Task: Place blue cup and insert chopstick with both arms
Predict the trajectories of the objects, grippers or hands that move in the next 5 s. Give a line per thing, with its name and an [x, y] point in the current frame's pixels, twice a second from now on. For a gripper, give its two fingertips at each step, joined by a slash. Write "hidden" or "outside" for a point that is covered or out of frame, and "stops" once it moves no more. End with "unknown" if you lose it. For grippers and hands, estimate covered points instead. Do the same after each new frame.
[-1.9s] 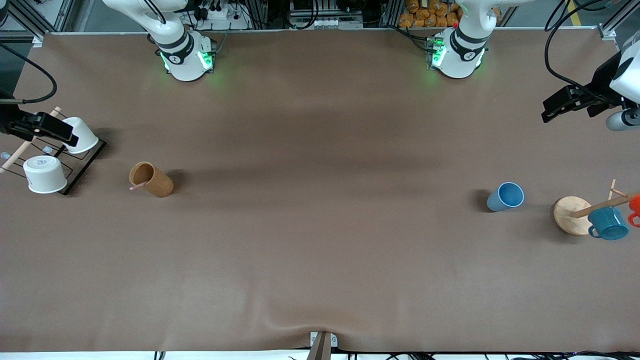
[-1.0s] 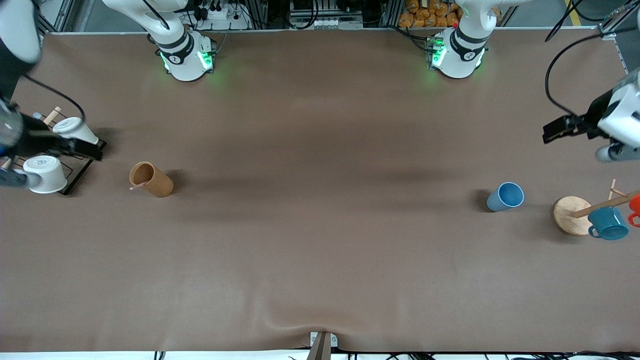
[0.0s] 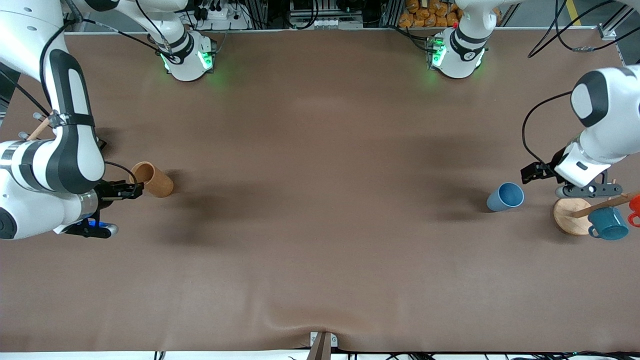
blue cup: [505, 197] [505, 197] [505, 197] [497, 197] [485, 196] [433, 185] [381, 168] [341, 158] [332, 159] stops
pink chopstick: [147, 183] [150, 182] [152, 180] [148, 176] [140, 168] [134, 159] [152, 153] [172, 150] [191, 151] [210, 155] [245, 153]
robot's left gripper: [525, 182]/[557, 181] [516, 193]/[544, 192] [511, 196]/[534, 196] [516, 197]/[523, 197] [505, 198]/[506, 199] [448, 187]/[450, 187] [390, 164]/[392, 164] [353, 153]/[354, 153] [337, 154]/[338, 153] [331, 160]/[342, 156] [340, 176]/[366, 164]
robot's right gripper: [124, 183]/[141, 185] [129, 187]/[139, 188] [131, 187]/[134, 187] [128, 183]/[131, 184] [112, 171]/[115, 172] [103, 152]/[107, 152] [125, 149]/[128, 150] [138, 147]/[141, 149] [150, 150]/[152, 152] [176, 155]/[177, 158] [216, 153]/[218, 156]

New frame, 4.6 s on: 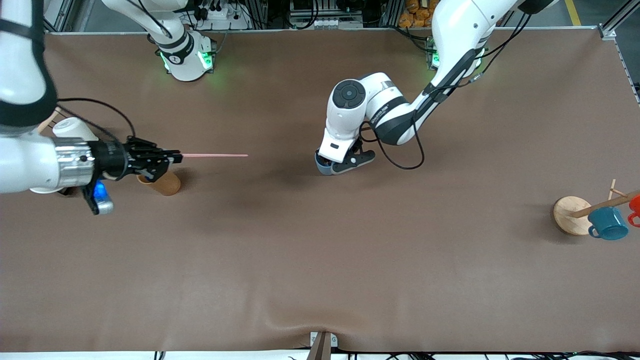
pink chopstick: [213, 155] [250, 153] [288, 151] [306, 149] [310, 151] [313, 155] stops
robot's left gripper: [329, 162]/[343, 157] [344, 177]/[370, 165] [371, 185]/[399, 170] [405, 190]/[435, 176] [446, 182]/[481, 170] [493, 171]/[531, 164] [539, 149]/[580, 145] [547, 132]/[589, 127] [552, 125]/[596, 121] stops
robot's right gripper: [180, 155]/[182, 157] [225, 152]/[226, 155] [260, 151]/[262, 154] [284, 147]/[285, 150] [289, 146]/[291, 149] [284, 140]/[293, 155] [256, 134]/[271, 161] [178, 140]/[197, 165] [97, 156]/[127, 164] [48, 132]/[84, 132] [59, 126]/[95, 127]

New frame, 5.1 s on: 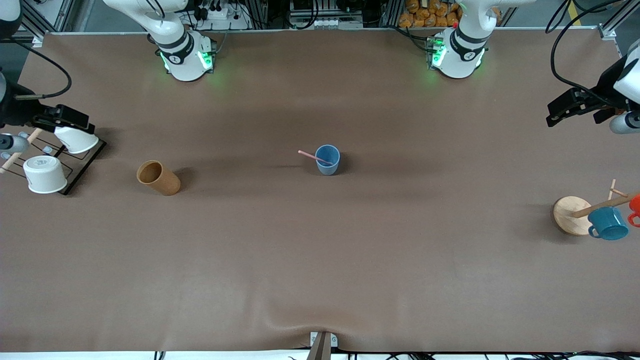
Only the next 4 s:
robot's right gripper: [55, 129]/[92, 130] [38, 126]/[77, 128] stops

